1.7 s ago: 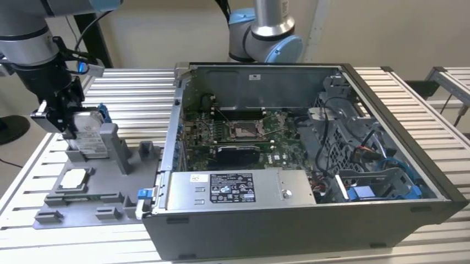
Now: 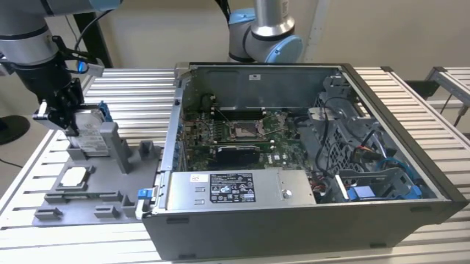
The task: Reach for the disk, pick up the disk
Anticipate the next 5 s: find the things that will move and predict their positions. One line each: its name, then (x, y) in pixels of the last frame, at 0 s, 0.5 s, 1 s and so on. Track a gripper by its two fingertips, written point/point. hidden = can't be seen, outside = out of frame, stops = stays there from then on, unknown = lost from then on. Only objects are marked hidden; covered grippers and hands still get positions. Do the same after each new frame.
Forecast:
hard disk in blue caddy: (95, 132) (95, 132) (95, 132) (95, 132) (93, 130) (91, 127) (89, 124) (87, 121) (86, 118) (85, 116) (84, 113)
gripper: (77, 129)/(77, 129) (77, 129)/(77, 129) (77, 129)/(77, 129) (77, 128)/(77, 128) (76, 126)/(76, 126) (74, 123)/(74, 123) (73, 121)/(73, 121) (71, 118)/(71, 118) (69, 115)/(69, 115) (68, 113)/(68, 113) (66, 110)/(66, 110)

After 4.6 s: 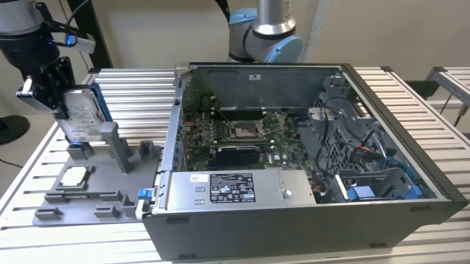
hard disk in blue caddy: (84, 115) (83, 112) (82, 110) (81, 107) (80, 104) (79, 102) (78, 99) (77, 96) (76, 93) (74, 91) (73, 88)
gripper: (67, 112)/(67, 112) (66, 110)/(66, 110) (65, 107)/(65, 107) (63, 105)/(63, 105) (62, 102)/(62, 102) (60, 100)/(60, 100) (59, 98)/(59, 98) (57, 95)/(57, 95) (56, 92)/(56, 92) (55, 90)/(55, 90) (53, 88)/(53, 88)

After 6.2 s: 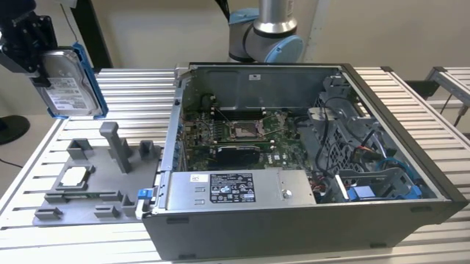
hard disk in blue caddy: (70, 81) (68, 78) (66, 75) (64, 71) (62, 67) (60, 63) (57, 57) (54, 51) (51, 46) (52, 44) (54, 43)
gripper: (49, 81)/(49, 81) (47, 77)/(47, 77) (45, 74)/(45, 74) (43, 70)/(43, 70) (40, 66)/(40, 66) (38, 62)/(38, 62) (35, 57)/(35, 57) (32, 51)/(32, 51) (29, 46)/(29, 46) (26, 42)/(26, 42) (26, 41)/(26, 41)

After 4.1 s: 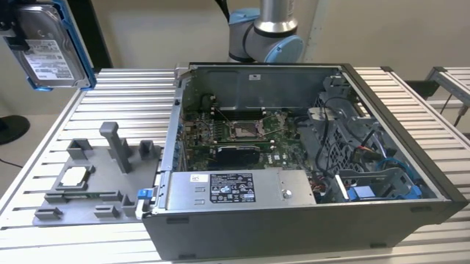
hard disk in blue caddy: (51, 45) (52, 44) (54, 43) (56, 41) (57, 40) (67, 40) (68, 38) (71, 37) (79, 36) (86, 36) (94, 36)
gripper: (28, 45)/(28, 45) (26, 41)/(26, 41) (26, 41)/(26, 41) (27, 40)/(27, 40) (37, 40)/(37, 40) (47, 40)/(47, 40) (49, 38)/(49, 38) (51, 37)/(51, 37) (59, 37)/(59, 37) (68, 37)/(68, 37) (76, 37)/(76, 37)

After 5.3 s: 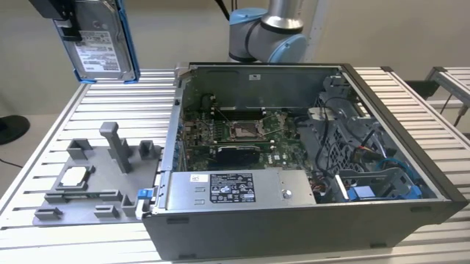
hard disk in blue caddy: (98, 36) (103, 36) (109, 36) (116, 36) (122, 36) (128, 36) (134, 36) (139, 36) (144, 36) (149, 36) (156, 36)
gripper: (80, 37)/(80, 37) (87, 37)/(87, 37) (91, 36)/(91, 36) (99, 36)/(99, 36) (106, 36)/(106, 36) (112, 36)/(112, 36) (119, 36)/(119, 36) (126, 36)/(126, 36) (131, 36)/(131, 36) (135, 36)/(135, 36) (142, 36)/(142, 36)

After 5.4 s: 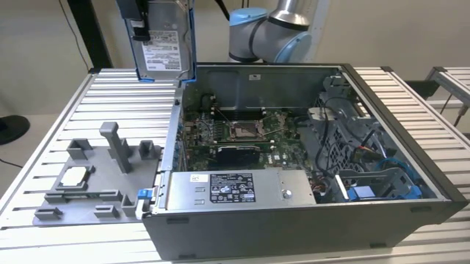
hard disk in blue caddy: (162, 36) (169, 36) (175, 36) (181, 36) (187, 36) (193, 36) (199, 36) (205, 36) (210, 36) (216, 36) (223, 36)
gripper: (148, 36)/(148, 36) (155, 36)/(155, 36) (162, 36)/(162, 36) (168, 36)/(168, 36) (173, 36)/(173, 36) (179, 36)/(179, 36) (186, 36)/(186, 36) (192, 36)/(192, 36) (199, 36)/(199, 36) (205, 36)/(205, 36) (211, 36)/(211, 36)

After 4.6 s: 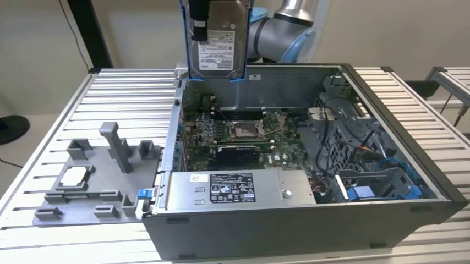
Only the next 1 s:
hard disk in blue caddy: (217, 36) (224, 36) (231, 36)
gripper: (206, 36)/(206, 36) (212, 36)/(212, 36) (218, 36)/(218, 36)

